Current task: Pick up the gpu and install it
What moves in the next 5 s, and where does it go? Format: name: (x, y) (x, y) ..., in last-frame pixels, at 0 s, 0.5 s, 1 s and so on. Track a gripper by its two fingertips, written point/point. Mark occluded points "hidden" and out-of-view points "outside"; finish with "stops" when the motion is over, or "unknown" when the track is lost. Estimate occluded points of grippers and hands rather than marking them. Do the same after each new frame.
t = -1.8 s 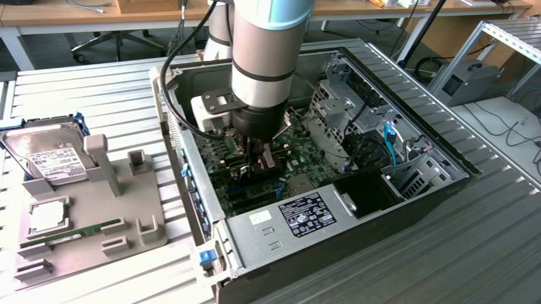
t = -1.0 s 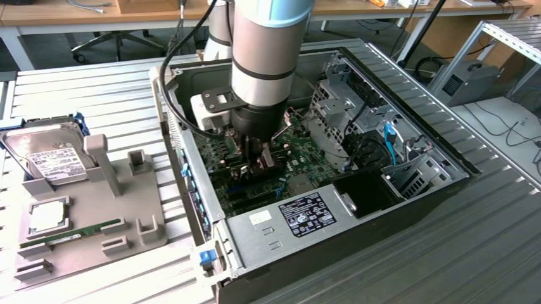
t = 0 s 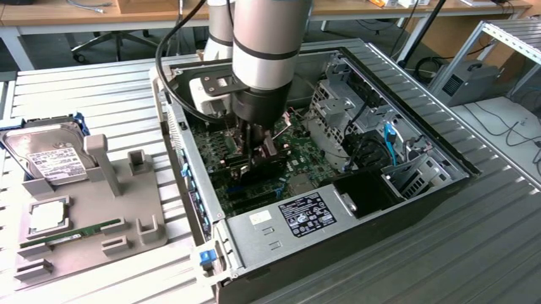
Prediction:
gripper: (248, 151)/(254, 164) (248, 147)/(255, 161) (249, 143)/(255, 157) (249, 139)/(256, 153) (249, 139)/(256, 153) (249, 139)/(256, 153) (250, 141)/(255, 152) (252, 146)/(252, 147) (252, 146)/(252, 147) (251, 148)/(251, 149) (249, 150)/(249, 150)

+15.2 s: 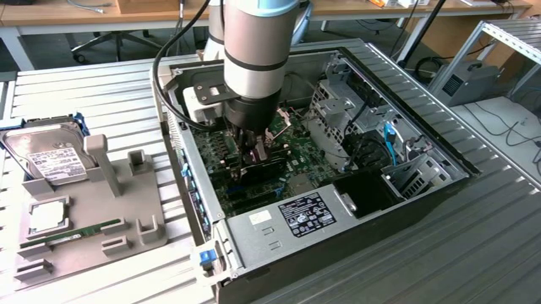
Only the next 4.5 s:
gripper: (245, 161)/(245, 162) (245, 162)/(245, 162) (245, 162)/(245, 162) (245, 162)/(245, 162) (245, 162)/(245, 162) (245, 160)/(245, 160) (248, 155)/(248, 156) (251, 152)/(251, 152) (253, 148)/(253, 148) (254, 144)/(255, 144)

